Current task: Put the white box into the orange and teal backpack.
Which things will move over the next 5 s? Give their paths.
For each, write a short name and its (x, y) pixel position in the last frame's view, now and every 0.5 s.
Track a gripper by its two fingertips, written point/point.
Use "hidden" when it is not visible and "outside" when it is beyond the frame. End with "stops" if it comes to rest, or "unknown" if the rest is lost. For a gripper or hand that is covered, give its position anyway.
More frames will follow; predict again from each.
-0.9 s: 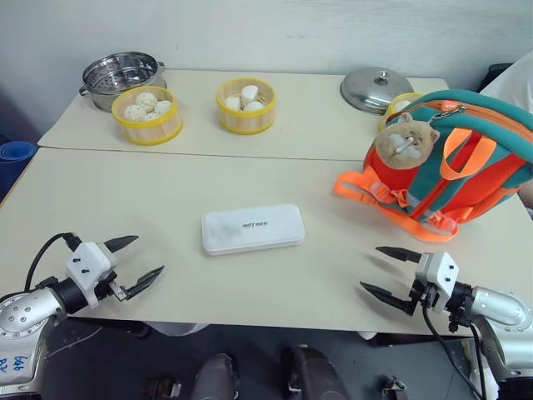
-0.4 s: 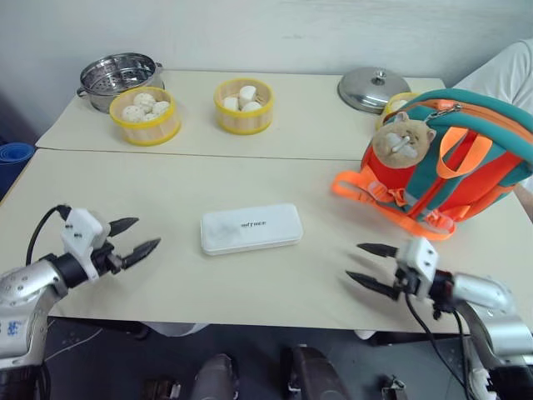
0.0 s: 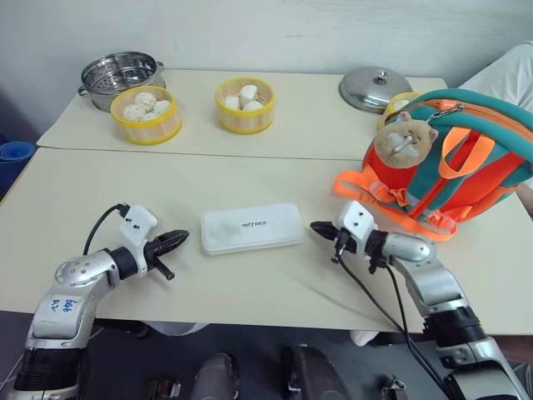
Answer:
white box: (252, 228) (252, 233) (272, 258) (273, 258) (275, 258) (273, 255) (278, 249) (265, 242) (246, 247) (205, 220) (219, 181)
orange and teal backpack: (449, 161) (449, 161) (449, 161) (449, 161) (449, 161) (449, 161) (449, 161) (449, 161) (449, 161) (426, 159) (410, 175)
plush animal zipper charm: (406, 143) (406, 143) (406, 143) (406, 143) (406, 143) (406, 143) (406, 143) (406, 143) (406, 143) (361, 138) (354, 162)
left gripper: (188, 233)/(189, 234) (202, 229)/(202, 232) (218, 251)/(218, 254) (224, 249)/(218, 257) (230, 248)/(217, 260) (245, 241)/(231, 254) (263, 244)/(247, 253) (247, 248)/(235, 256) (227, 256)/(218, 263) (189, 233)/(181, 242) (201, 200)/(194, 210)
right gripper: (311, 223)/(310, 226) (301, 226)/(301, 228) (332, 258)/(332, 260) (332, 256)/(332, 257) (331, 253)/(331, 255) (326, 252)/(326, 254) (332, 253)/(332, 256) (411, 250)/(386, 266) (407, 201)/(396, 204) (353, 180)/(345, 177) (364, 205)/(355, 204)

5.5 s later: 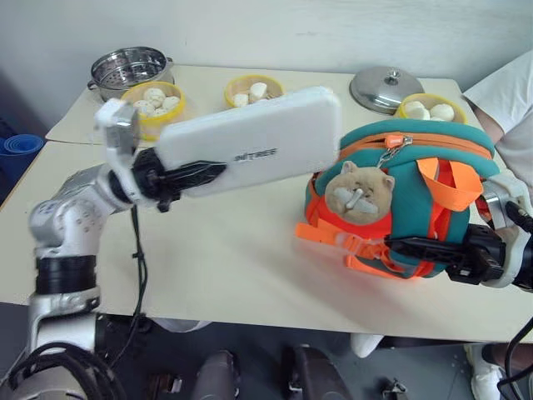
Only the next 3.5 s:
white box: (248, 142) (303, 162) (377, 164) hidden hidden hidden hidden hidden
orange and teal backpack: (399, 196) (398, 200) (400, 197) (392, 194) (391, 193) (387, 192) (382, 190) (377, 188)
plush animal zipper charm: (359, 194) (351, 201) (348, 196) (342, 193) (338, 190) (319, 194) (296, 200) (272, 206)
left gripper: (227, 166)/(219, 177) (275, 174)/(265, 182) (354, 165)/(345, 175) (301, 164)/(296, 196) (319, 163)/(331, 204) (297, 174)/(311, 210) (259, 188)/(271, 218) (221, 202)/(230, 226)
right gripper: (391, 239)/(384, 242) (382, 246)/(374, 249) (372, 242)/(364, 245) (366, 233)/(357, 234) (361, 229)/(352, 231) (371, 228)/(355, 235) (384, 227)/(361, 239) (398, 226)/(366, 244)

